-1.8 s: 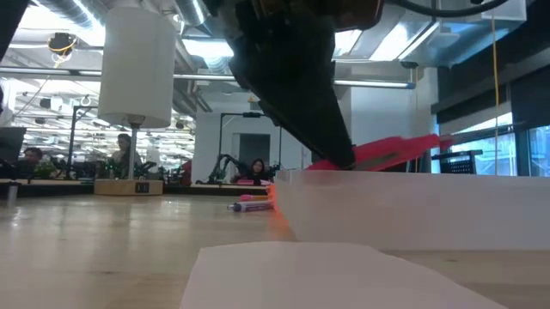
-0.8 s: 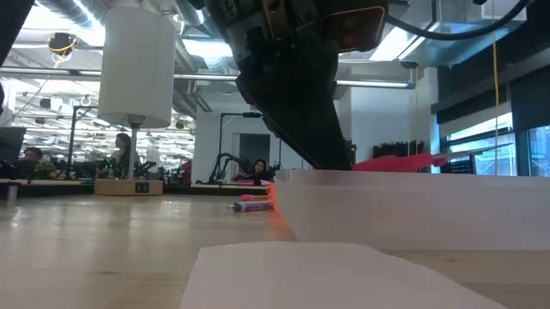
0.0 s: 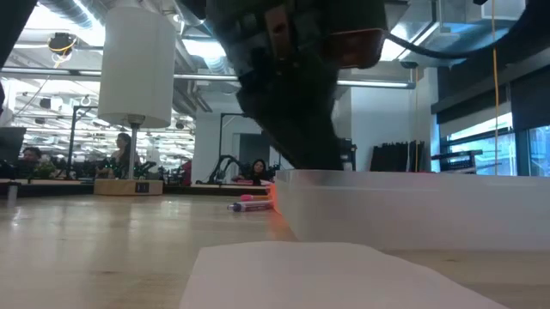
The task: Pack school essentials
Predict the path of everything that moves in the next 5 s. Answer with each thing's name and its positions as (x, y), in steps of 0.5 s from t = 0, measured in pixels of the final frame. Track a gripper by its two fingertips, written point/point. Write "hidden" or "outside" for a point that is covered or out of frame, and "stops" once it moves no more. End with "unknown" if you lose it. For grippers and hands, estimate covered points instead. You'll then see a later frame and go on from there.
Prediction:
robot's left gripper: (341, 197)/(342, 196) (340, 204)/(341, 203) (340, 205)/(342, 202) (305, 87)/(307, 79) (183, 51)/(184, 45) outside outside outside outside outside outside

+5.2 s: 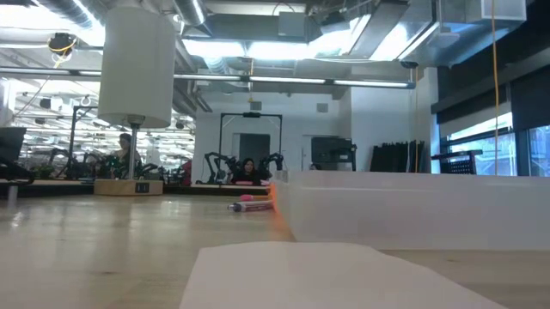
yellow and green crayon box: hidden hidden hidden hidden hidden hidden hidden hidden (4, 161) (62, 115) (134, 58)
robot's left gripper: outside outside outside outside outside outside outside outside outside (64, 113)/(51, 87) (159, 73)/(151, 33)

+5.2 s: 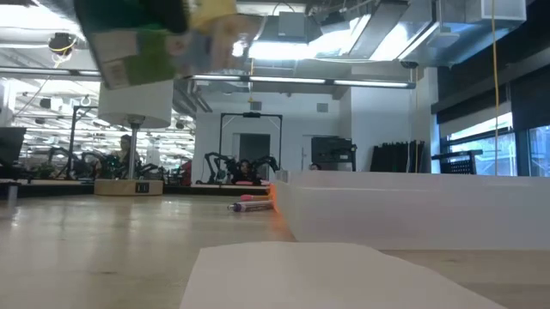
yellow and green crayon box: (163, 35) (250, 44) (319, 62) (357, 84) (360, 106) (359, 124) (358, 128) (373, 183) (376, 193) stops
robot's left gripper: (191, 73)/(185, 33) (275, 64)/(277, 28) (343, 92)/(354, 61) (373, 118)/(391, 88) (371, 130)/(387, 108) (364, 144)/(378, 129) (363, 146)/(377, 128) (362, 146)/(378, 128) (331, 108)/(338, 87) (212, 120)/(189, 106) (201, 99)/(143, 53)

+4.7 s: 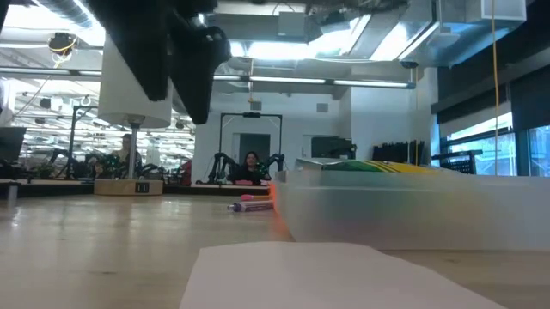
translucent plastic pencil case: (421, 209) (421, 209) (421, 209) (421, 209) (419, 208) (414, 205) (410, 203) stops
purple and white marker pen: (254, 206) (254, 206) (254, 206) (254, 206) (254, 206) (249, 204) (243, 203) (243, 203) (243, 203) (243, 203) hidden
robot's left gripper: (199, 120)/(161, 98) (200, 85)/(136, 25) (173, 41)/outside (129, 8)/outside (117, 2)/outside (119, 5)/outside (171, 8)/outside (225, 74)/outside (242, 102)/outside (263, 119)/(264, 59) (266, 164)/(274, 146)
robot's right gripper: outside outside (425, 80)/(415, 85) (368, 149)/(363, 152) (349, 184)/(347, 186) (337, 185)/(337, 185) (343, 128)/(341, 131) (380, 29)/(370, 39) outside stops

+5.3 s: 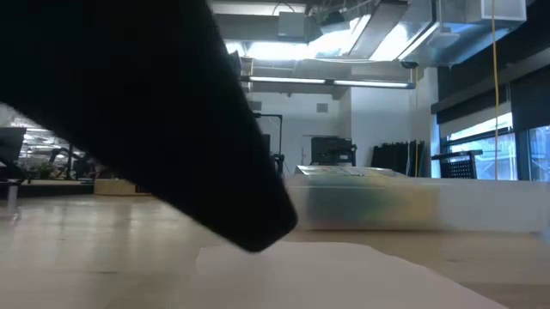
pink sticky note pad: (331, 294) (334, 294) (335, 294) (337, 294) (337, 287) (333, 274) (322, 266) (277, 258) (266, 274) stops
robot's left gripper: (268, 190)/(284, 217) (265, 236)/(286, 302) (268, 249)/outside (279, 248)/(330, 307) (273, 256)/outside (257, 261)/outside (254, 266)/outside (237, 222)/(243, 268) (248, 156)/(263, 137) (242, 209)/(266, 236) (241, 228)/(265, 269)

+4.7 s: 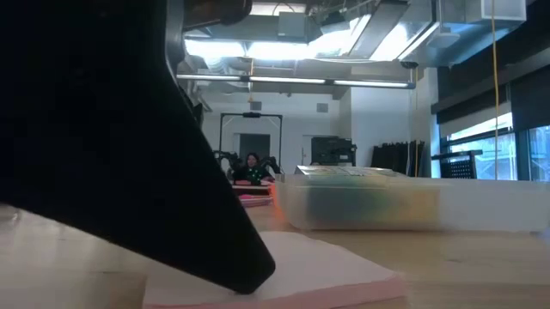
pink sticky note pad: (266, 274) (270, 276) (274, 275) (276, 268) (278, 259) (277, 262) (274, 272) (272, 282) (272, 282) (272, 284) (275, 288)
robot's left gripper: (240, 225)/(264, 266) (245, 223)/(275, 255) (242, 244)/(279, 295) (240, 246)/(262, 306) (239, 251)/(257, 304) (250, 227)/(273, 257) (262, 203)/(292, 209) (261, 199)/(294, 180) (253, 220)/(279, 194) (247, 238)/(264, 232) (245, 259)/(256, 284)

